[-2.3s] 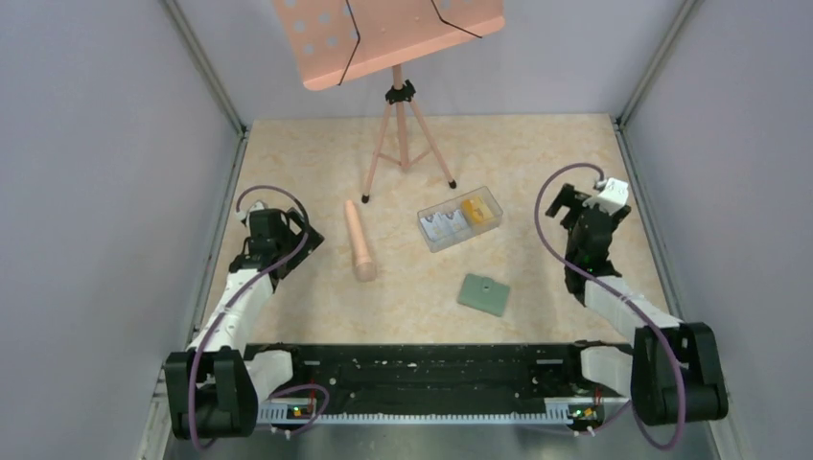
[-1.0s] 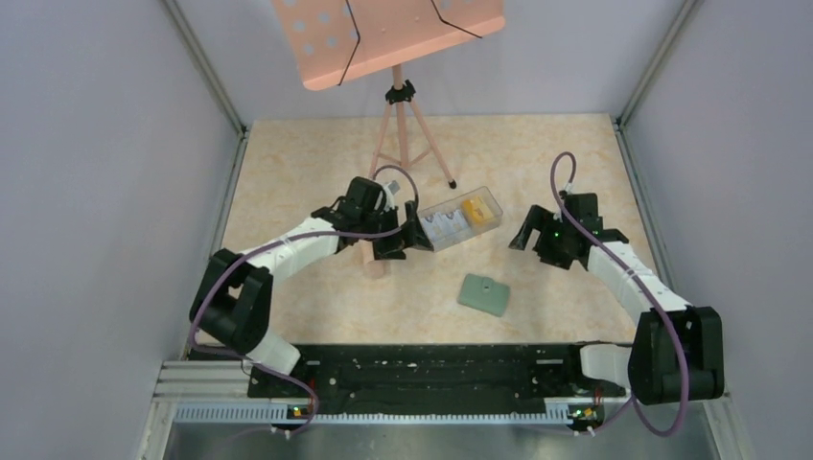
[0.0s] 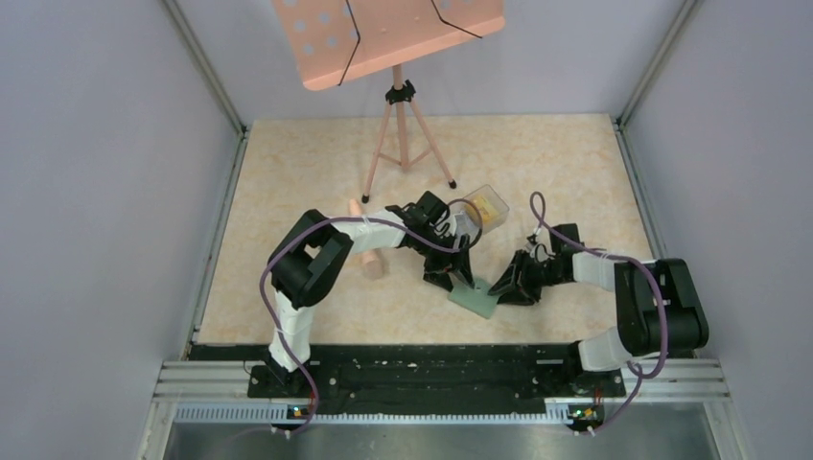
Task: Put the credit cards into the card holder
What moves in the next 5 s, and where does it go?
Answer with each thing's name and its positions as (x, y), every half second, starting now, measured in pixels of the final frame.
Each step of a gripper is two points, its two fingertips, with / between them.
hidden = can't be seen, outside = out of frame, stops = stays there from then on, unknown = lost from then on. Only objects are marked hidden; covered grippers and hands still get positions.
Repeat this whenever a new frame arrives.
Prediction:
green card holder: (474, 296) (475, 282) (478, 253) (468, 240) (454, 242) (451, 249) (452, 245) (454, 228) (461, 187) (466, 165) (461, 173)
robot's left gripper: (454, 290)/(474, 286) (455, 282)/(472, 280) (465, 263)/(465, 263) (441, 228)/(441, 228) (437, 245)/(437, 245) (434, 248)/(434, 248) (427, 238)/(427, 238) (420, 220)/(437, 225) (424, 204)/(436, 195) (454, 186)/(456, 181) (459, 184)/(459, 184)
robot's right gripper: (490, 292)/(497, 299) (491, 279)/(491, 279) (493, 244)/(494, 245) (490, 211)/(503, 218) (457, 233)/(466, 235) (444, 234)/(445, 235) (446, 234)/(446, 235) (443, 230)/(443, 230) (470, 166)/(470, 166) (474, 150)/(474, 151) (472, 160)/(474, 164)

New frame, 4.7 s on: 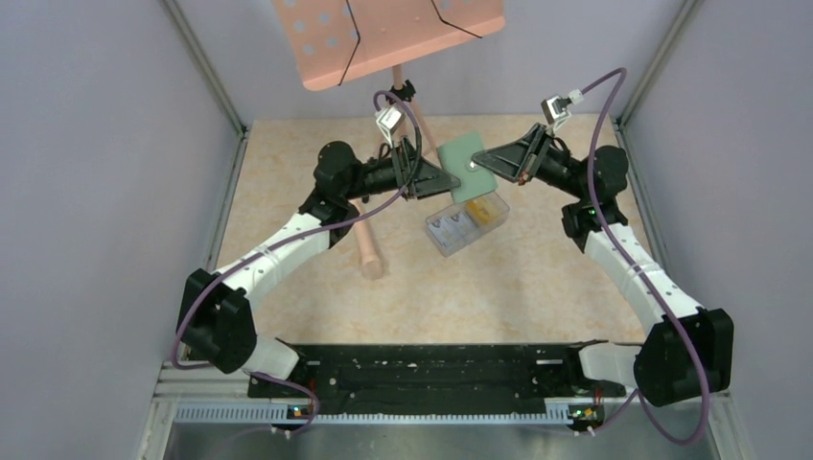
green card holder: (466, 166) (458, 177) (448, 193) (443, 211) (438, 226) (439, 224) (439, 223) (440, 221) (443, 221) (447, 223) (452, 224)
robot's left gripper: (458, 183)/(459, 179) (454, 188)/(454, 188) (435, 220)/(435, 220) (432, 232)/(432, 232) (433, 235)/(433, 235) (430, 237)/(430, 237) (432, 230)/(432, 230) (433, 230)/(433, 230) (436, 230)/(436, 230) (413, 223)/(443, 223) (386, 193)/(417, 214)
robot's right gripper: (473, 155)/(473, 155) (472, 158)/(487, 167) (438, 200)/(463, 202) (440, 217)/(451, 216) (435, 222)/(448, 221) (442, 227)/(445, 226) (478, 219)/(484, 219) (459, 226)/(476, 226) (459, 227)/(465, 227) (459, 213)/(459, 213) (453, 205)/(453, 205)

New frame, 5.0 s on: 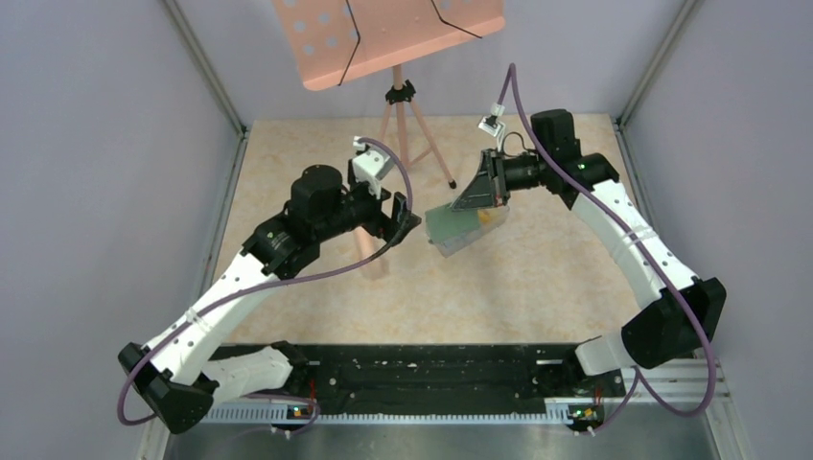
green card holder: (452, 224) (455, 232) (454, 239) (451, 241) (450, 241) (445, 241) (444, 241) (445, 241) (449, 228) stops
robot's left gripper: (391, 195)/(420, 218) (420, 198)/(437, 227) (448, 189)/(456, 225) (454, 210)/(456, 229) (449, 223)/(449, 223) (447, 220)/(447, 220) (444, 220)/(444, 220) (432, 210)/(442, 224) (383, 217)/(414, 224) (396, 245)/(422, 246) (410, 233)/(431, 234)
robot's right gripper: (453, 206)/(453, 206) (454, 213)/(454, 213) (453, 220)/(453, 220) (451, 219)/(451, 219) (451, 213)/(455, 210) (452, 219)/(462, 210) (451, 222)/(460, 214) (447, 219)/(447, 219) (457, 207)/(457, 207) stops

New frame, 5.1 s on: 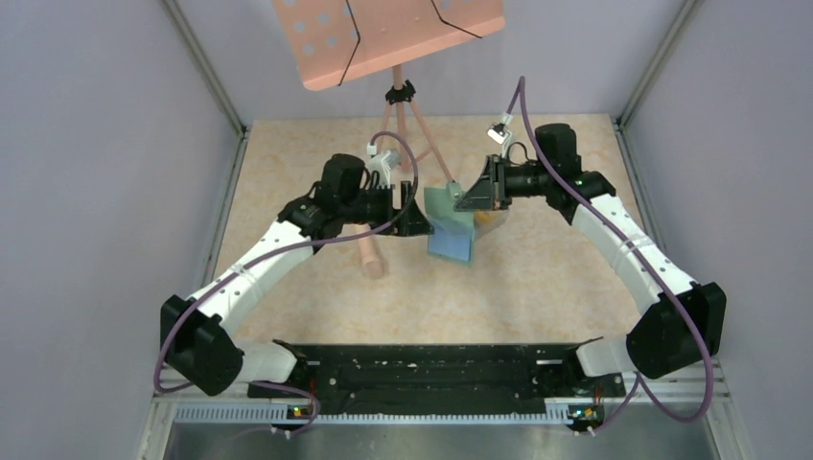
green card holder: (450, 225) (447, 235) (446, 234) (436, 238) (427, 252) (429, 263) (429, 264) (429, 264) (457, 259) (489, 265) (492, 281)
robot's left gripper: (412, 227)/(433, 229) (417, 219)/(436, 219) (436, 218)/(441, 219) (430, 223)/(430, 223) (423, 239)/(423, 239) (426, 249)/(426, 249) (424, 255)/(424, 255) (426, 252)/(426, 252) (416, 234)/(433, 237) (420, 229)/(438, 228) (430, 236)/(449, 232)
robot's right gripper: (456, 206)/(456, 206) (453, 215)/(453, 215) (452, 213)/(452, 213) (454, 207)/(461, 208) (447, 224)/(460, 220) (430, 241)/(441, 236) (428, 245)/(438, 239) (431, 254)/(431, 254) (468, 237)/(468, 237) (496, 259)/(496, 259) (503, 280)/(505, 281)

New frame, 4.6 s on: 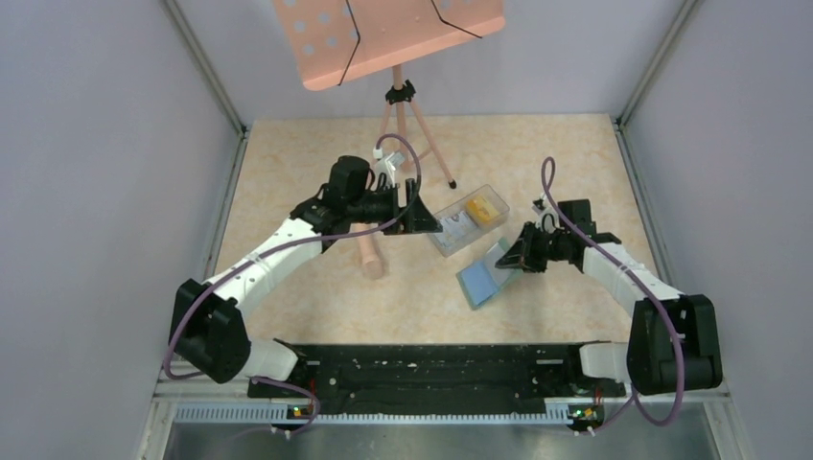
green card holder: (490, 273) (492, 284) stops
robot's left gripper: (422, 230)/(441, 227) (432, 244)/(451, 239) (439, 273)/(461, 266) (444, 278)/(465, 270) (459, 281)/(475, 278) (477, 280)/(484, 280) (482, 288)/(488, 289) stops
robot's right gripper: (498, 264)/(499, 264) (502, 286)/(510, 291) (514, 257)/(539, 269) (511, 261)/(513, 262) (512, 288)/(512, 288) (515, 285)/(515, 285) (523, 279)/(523, 279) (531, 290)/(531, 290) (524, 284)/(524, 284) (526, 275)/(526, 275) (532, 272)/(532, 272)

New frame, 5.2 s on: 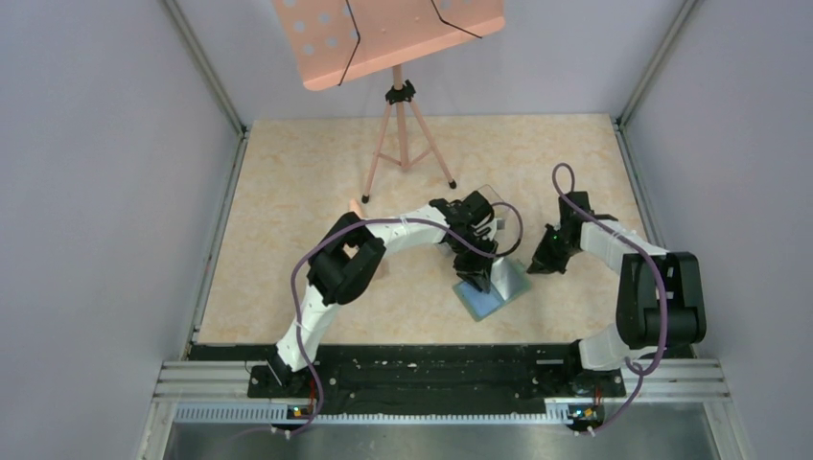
clear plastic box with cards: (467, 221) (467, 221) (467, 221) (467, 221) (467, 221) (467, 221) (467, 221) (465, 222) (459, 226) (429, 253) (423, 260)
robot's left gripper: (482, 289)/(488, 291) (487, 275)/(496, 278) (485, 280)/(493, 282) (483, 285)/(490, 286) (481, 263)/(490, 266) (462, 255)/(472, 256) (431, 229)/(441, 225) (423, 235)/(433, 229) (416, 235)/(428, 231) (417, 232)/(428, 229) (417, 252)/(424, 250)
robot's right gripper: (530, 270)/(530, 270) (530, 268)/(530, 268) (518, 271)/(518, 271) (524, 268)/(524, 268) (526, 279)/(526, 279) (525, 302)/(525, 302) (530, 240)/(533, 241) (505, 195)/(521, 205) (475, 198)/(487, 202) (454, 229)/(465, 234) (450, 239)/(461, 244)

